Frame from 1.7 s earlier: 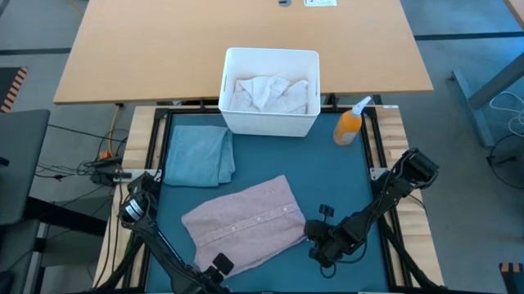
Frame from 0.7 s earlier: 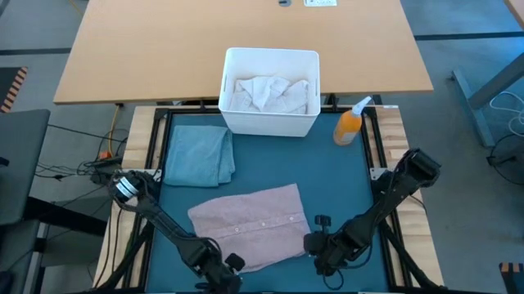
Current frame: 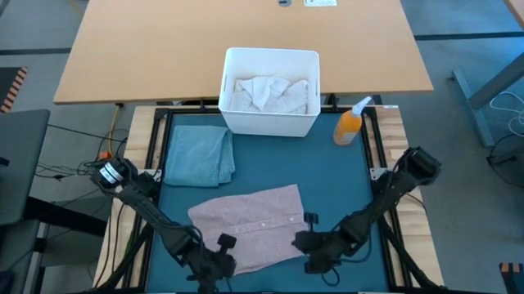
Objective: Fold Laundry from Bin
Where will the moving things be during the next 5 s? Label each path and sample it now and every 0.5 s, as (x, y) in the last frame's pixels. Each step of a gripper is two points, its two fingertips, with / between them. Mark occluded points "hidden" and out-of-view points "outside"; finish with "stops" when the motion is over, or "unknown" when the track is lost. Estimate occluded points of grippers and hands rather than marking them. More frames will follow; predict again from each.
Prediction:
pink button-up shirt: (250, 229) (249, 232) (248, 234) (249, 235) (249, 236) (249, 234) (249, 234) (249, 234) (252, 234) (257, 234) (261, 233)
robot's left gripper: (236, 271)/(236, 271) (227, 272)/(227, 272) (214, 283)/(214, 283) (221, 218)/(221, 218) (214, 218)/(214, 218) (213, 224)/(213, 224) (219, 220)/(218, 223) (224, 219)/(221, 228) (230, 228)/(227, 237) (240, 231)/(238, 240) (239, 231)/(236, 240)
robot's right gripper: (293, 246)/(293, 245) (305, 248)/(305, 247) (302, 242)/(302, 241) (277, 198)/(277, 198) (279, 195)/(280, 195) (283, 183)/(284, 181) (294, 203)/(301, 200) (284, 220)/(295, 216) (288, 212)/(292, 209) (301, 209)/(306, 206) (298, 216)/(307, 212)

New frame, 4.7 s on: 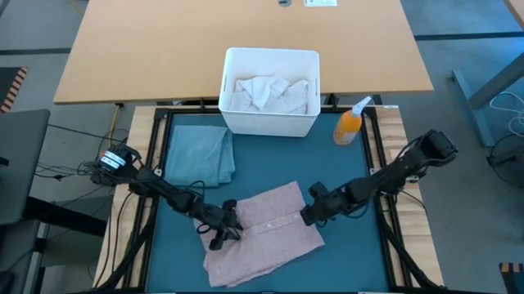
pink button-up shirt: (260, 234) (262, 232) (264, 231) (267, 228) (272, 222) (276, 216) (279, 212) stops
robot's left gripper: (240, 231)/(237, 240) (239, 232)/(236, 240) (237, 232)/(234, 241) (254, 220)/(251, 230) (286, 217)/(284, 227) (292, 209)/(291, 218) (268, 194)/(268, 204) (267, 180)/(270, 188) (269, 176)/(271, 184) (273, 197)/(275, 205) (296, 219)/(299, 228)
robot's right gripper: (300, 215)/(310, 209) (296, 216)/(303, 212) (298, 214)/(298, 214) (304, 200)/(305, 199) (303, 194)/(304, 193) (303, 196)/(303, 195) (304, 195)/(304, 194) (302, 195)/(302, 194) stops

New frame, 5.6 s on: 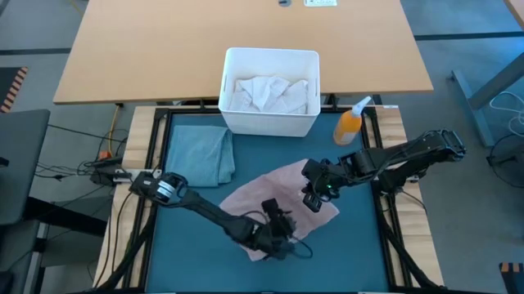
pink button-up shirt: (279, 209) (279, 209) (279, 209) (279, 210) (282, 212) (292, 213) (291, 212) (283, 216) (276, 221) (271, 225) (270, 225)
robot's left gripper: (293, 213)/(297, 222) (299, 226)/(302, 235) (303, 224)/(304, 233) (258, 200)/(261, 209) (269, 210)/(271, 218) (294, 206)/(296, 214) (270, 198)/(271, 207) (243, 200)/(245, 208) (242, 199)/(245, 207) (242, 198)/(245, 206) (239, 195)/(241, 204)
robot's right gripper: (302, 191)/(303, 190) (301, 192)/(302, 191) (301, 193)/(302, 192) (302, 193)/(302, 192) (296, 195)/(296, 194) (298, 200)/(298, 199) (301, 198)/(302, 197) (280, 213)/(281, 212) (263, 229)/(264, 226) (253, 242)/(256, 231) (261, 234)/(266, 222)

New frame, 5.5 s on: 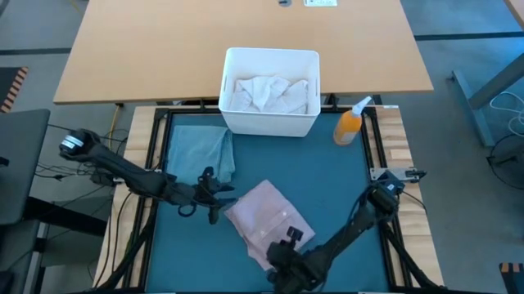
pink button-up shirt: (269, 225) (269, 226) (273, 229) (277, 227) (281, 224) (283, 220) (282, 216) stops
robot's left gripper: (236, 189)/(237, 198) (246, 212)/(247, 220) (238, 210)/(239, 218) (244, 199)/(244, 208) (248, 217)/(249, 226) (254, 221)/(257, 229) (245, 204)/(248, 213) (236, 199)/(239, 204) (239, 210)/(244, 214) (245, 209)/(252, 213) (249, 203)/(256, 209)
robot's right gripper: (270, 247)/(272, 243) (273, 254)/(273, 253) (278, 259)/(278, 259) (292, 259)/(292, 258) (306, 247)/(306, 246) (306, 206)/(306, 205) (313, 193)/(314, 192) (322, 203)/(325, 199) (317, 206)/(322, 202) (315, 203)/(322, 200) (301, 210)/(308, 206)

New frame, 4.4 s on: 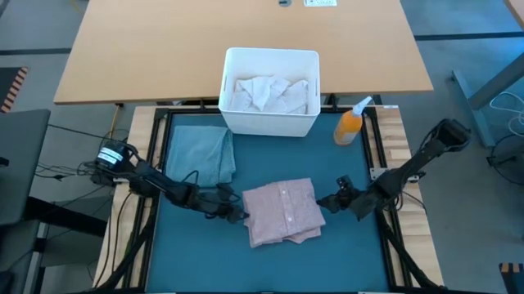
pink button-up shirt: (282, 212) (280, 213) (273, 211) (266, 208) (242, 188) (211, 160) (199, 154) stops
robot's left gripper: (244, 210)/(250, 215) (249, 203)/(256, 208) (253, 206)/(257, 210) (256, 203)/(256, 203) (233, 183)/(233, 183) (200, 150)/(200, 150) (184, 141)/(184, 141) (182, 141)/(184, 142) (161, 127)/(169, 131) (187, 137)/(192, 139) (186, 139)/(189, 140)
robot's right gripper: (316, 203)/(323, 200) (304, 208)/(311, 205) (300, 211)/(302, 210) (289, 209)/(289, 209) (265, 181)/(265, 180) (220, 156)/(221, 156) (214, 149)/(214, 148) (222, 150)/(226, 145) (224, 151)/(230, 142) (219, 152)/(220, 151) (223, 172)/(223, 171)

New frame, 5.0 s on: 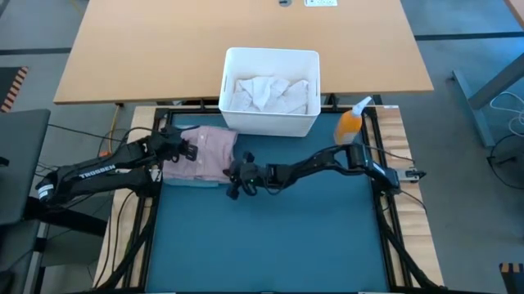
white garment: (269, 96) (269, 96) (269, 96) (269, 96) (269, 96) (269, 96) (269, 96) (269, 96) (269, 86) (269, 76) (269, 68)
robot's left gripper: (186, 139)/(189, 140) (188, 148)/(191, 149) (183, 163)/(186, 164) (183, 155)/(185, 156) (180, 162)/(183, 163) (203, 154)/(204, 156) (224, 180)/(225, 183) (227, 174)/(228, 177) stops
robot's right gripper: (223, 172)/(223, 171) (227, 139)/(228, 138) (232, 138)/(232, 137) (224, 153)/(224, 153) (223, 169)/(224, 168) (253, 117)/(254, 116) (268, 81)/(272, 78) (259, 98)/(270, 90) (261, 110)/(267, 105) (262, 71)/(263, 71) (291, 55)/(291, 54)

